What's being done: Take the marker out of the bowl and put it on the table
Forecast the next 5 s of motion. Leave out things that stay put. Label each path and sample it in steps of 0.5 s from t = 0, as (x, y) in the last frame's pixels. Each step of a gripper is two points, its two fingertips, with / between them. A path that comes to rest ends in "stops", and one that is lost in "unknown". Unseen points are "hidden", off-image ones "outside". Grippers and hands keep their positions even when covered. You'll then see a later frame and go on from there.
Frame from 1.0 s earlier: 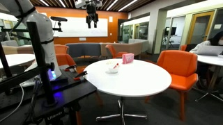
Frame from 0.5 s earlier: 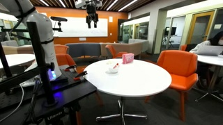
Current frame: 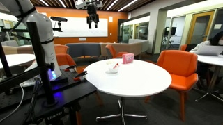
red and white marker: (115, 67) (115, 67) (115, 67) (115, 67) (115, 67) (115, 67) (115, 67) (114, 68) (114, 64) (118, 63) (119, 71)
gripper: (96, 28)/(91, 29) (103, 38)/(97, 38) (108, 45)/(103, 44) (114, 54)/(107, 53) (117, 60)/(111, 59) (118, 65)/(111, 63) (117, 68)/(113, 67) (116, 68)/(115, 68) (117, 63)/(115, 62) (122, 62)/(121, 61) (123, 71)/(122, 70)

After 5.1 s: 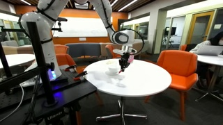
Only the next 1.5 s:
red and white marker: (120, 73) (121, 75) (123, 77) (123, 77)
gripper: (123, 72)/(122, 71) (124, 73)/(122, 72) (126, 67)/(120, 64) (120, 57)/(114, 55)

